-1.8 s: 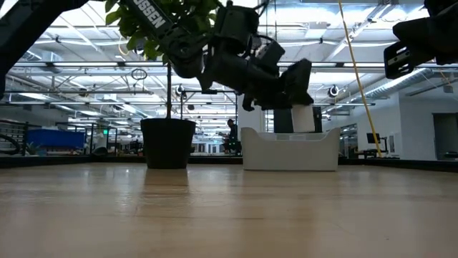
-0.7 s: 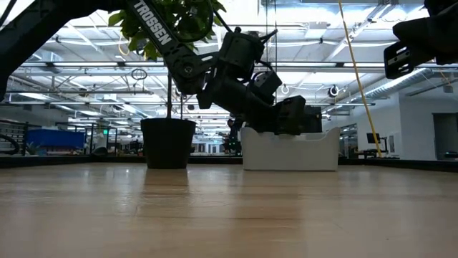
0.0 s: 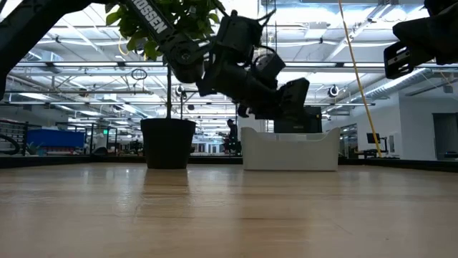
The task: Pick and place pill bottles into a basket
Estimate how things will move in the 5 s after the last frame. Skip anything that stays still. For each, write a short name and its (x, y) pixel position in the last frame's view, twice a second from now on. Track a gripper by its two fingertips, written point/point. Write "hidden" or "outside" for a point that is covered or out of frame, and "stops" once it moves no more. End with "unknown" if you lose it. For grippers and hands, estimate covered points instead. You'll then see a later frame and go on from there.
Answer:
robot's left gripper: (294, 114)/(308, 113) (324, 94)/(339, 90) (284, 81)/(285, 75) (49, 55)/outside outside outside outside outside outside outside outside

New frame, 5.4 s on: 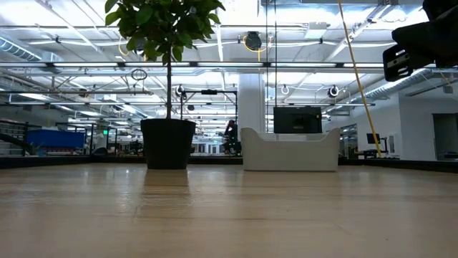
white pill bottle: hidden hidden hidden (54, 135) (139, 112) (223, 89) (289, 68) (281, 59) (291, 46) (297, 51) (293, 43)
plant in black pot: (167, 83) (167, 83) (167, 83) (167, 83) (173, 83) (179, 82) (184, 82) stops
robot's left gripper: outside outside outside (80, 114)/(48, 116) (230, 65)/(228, 57) (272, 38)/(271, 28) (288, 66)/(289, 58) (282, 47)/(282, 35) (289, 34)/(291, 27) (292, 40)/(303, 32) (287, 30)/(298, 18)

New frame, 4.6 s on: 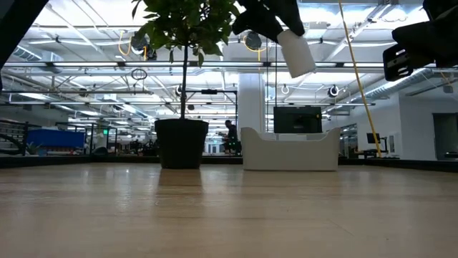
white pill bottle: (296, 53) (292, 40) (268, 52) (277, 51) (291, 46) (299, 34) (301, 61) (268, 133) (247, 149) stops
robot's left gripper: (290, 42)/(301, 33) (285, 31)/(297, 19) (262, 46)/(268, 38) (283, 37)/(292, 29) (287, 37)/(292, 25) (300, 23)/(301, 7) (308, 49)/(309, 34) (261, 118)/(260, 113) (252, 134)/(248, 130) (259, 126)/(257, 123) (226, 63)/(220, 55)
robot's right gripper: (395, 38)/(395, 38) (395, 37)/(395, 38) (395, 38)/(395, 38) (395, 37)/(395, 38) (395, 37)/(395, 38) (394, 12)/(394, 12) (403, 28)/(403, 29) (413, 32)/(412, 33) (438, 16)/(438, 17) (437, 31)/(436, 32) (379, 41)/(379, 42)

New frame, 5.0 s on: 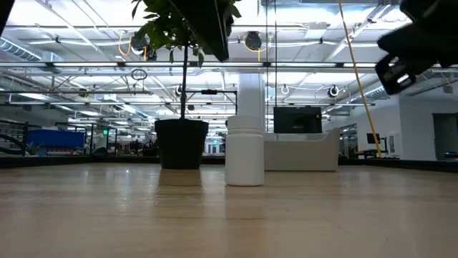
white pill bottle: (245, 150) (245, 150) (245, 150) (245, 150) (245, 150) (245, 150) (245, 150) (245, 150) (246, 151) (251, 132) (257, 99)
robot's left gripper: (226, 63)/(220, 55) (177, 29)/(177, 28) (124, 53)/(124, 53) (96, 76)/(96, 76) (91, 80)/(91, 80) (85, 61)/(85, 61) (72, 48)/(72, 48) (67, 38)/(64, 37) stops
robot's right gripper: (379, 41)/(379, 42) (331, 42)/(322, 56) (267, 75)/(260, 96) (253, 117)/(252, 128) (247, 115)/(248, 127) (228, 130)/(231, 141) (228, 130)/(231, 141) (234, 140)/(236, 149) (238, 123)/(238, 134) (240, 128)/(240, 133) (248, 82)/(249, 87)

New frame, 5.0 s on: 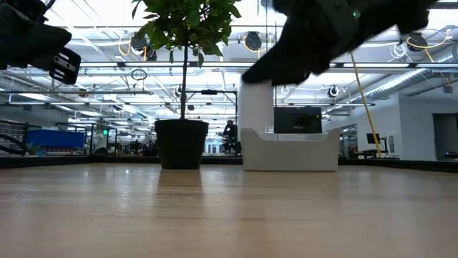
white pill bottle: (257, 99) (275, 112) (293, 124) (308, 137) (308, 147) (308, 151) stops
robot's right gripper: (248, 82)/(249, 87) (284, 73)/(289, 75) (296, 108)/(301, 109) (300, 123)/(305, 123) (302, 129)/(308, 130) (301, 128)/(307, 129) (296, 109)/(302, 111) (321, 75)/(321, 76) (357, 50)/(357, 50) (360, 59)/(360, 59) (360, 60)/(360, 60)

